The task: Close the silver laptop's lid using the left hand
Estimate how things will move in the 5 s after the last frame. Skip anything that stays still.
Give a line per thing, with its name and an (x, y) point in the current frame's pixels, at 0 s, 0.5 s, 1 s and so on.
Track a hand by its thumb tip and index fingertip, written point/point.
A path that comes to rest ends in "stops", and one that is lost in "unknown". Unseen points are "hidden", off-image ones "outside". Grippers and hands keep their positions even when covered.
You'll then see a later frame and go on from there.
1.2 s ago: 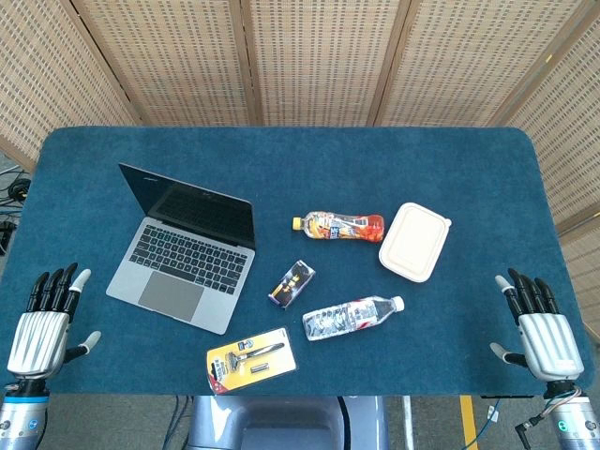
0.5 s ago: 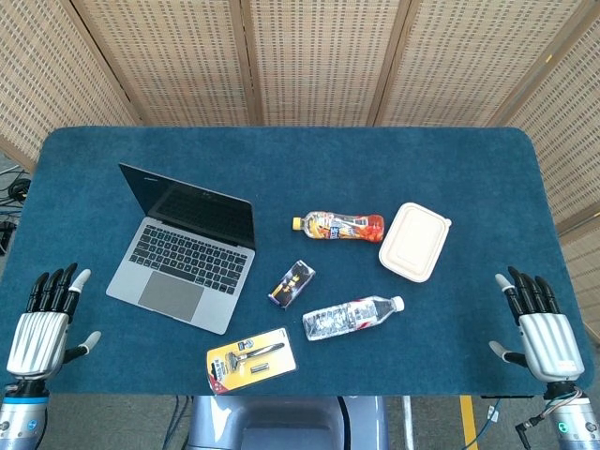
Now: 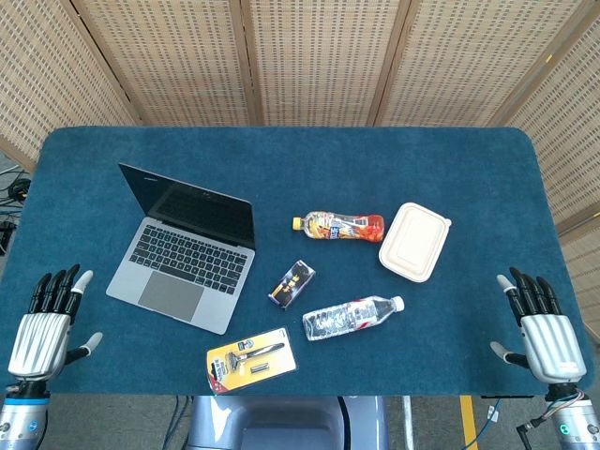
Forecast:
silver laptop: (184, 249) (184, 249) (184, 249) (184, 249) (184, 249) (184, 249) (184, 250) (183, 251) (182, 257) (180, 263) (178, 270)
left robot hand: (100, 334)/(91, 272) (112, 319)/(106, 258) (129, 275)/(137, 224) (147, 242)/(161, 195) (166, 221)/(182, 179) (176, 210)/(193, 173) (180, 203)/(197, 173) (181, 207)/(197, 187) (178, 214)/(192, 200) (172, 222)/(185, 212) (163, 235)/(176, 229)

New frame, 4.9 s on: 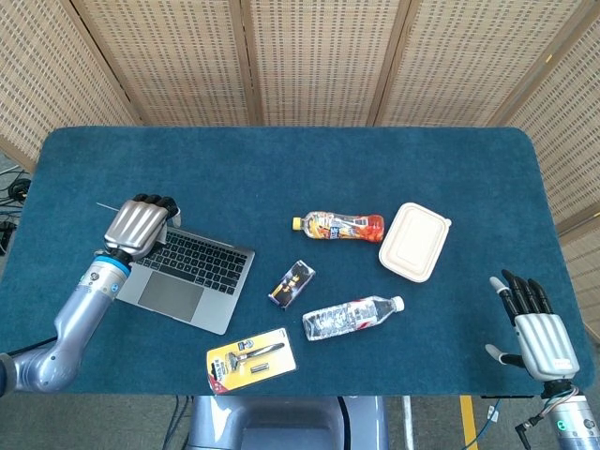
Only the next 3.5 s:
left robot hand: (165, 231)/(177, 224) (157, 253)/(170, 249) (152, 275)/(164, 274) (156, 292)/(168, 283) (163, 301)/(177, 278) (156, 299)/(170, 264) (130, 308)/(135, 260) (110, 326)/(106, 266)

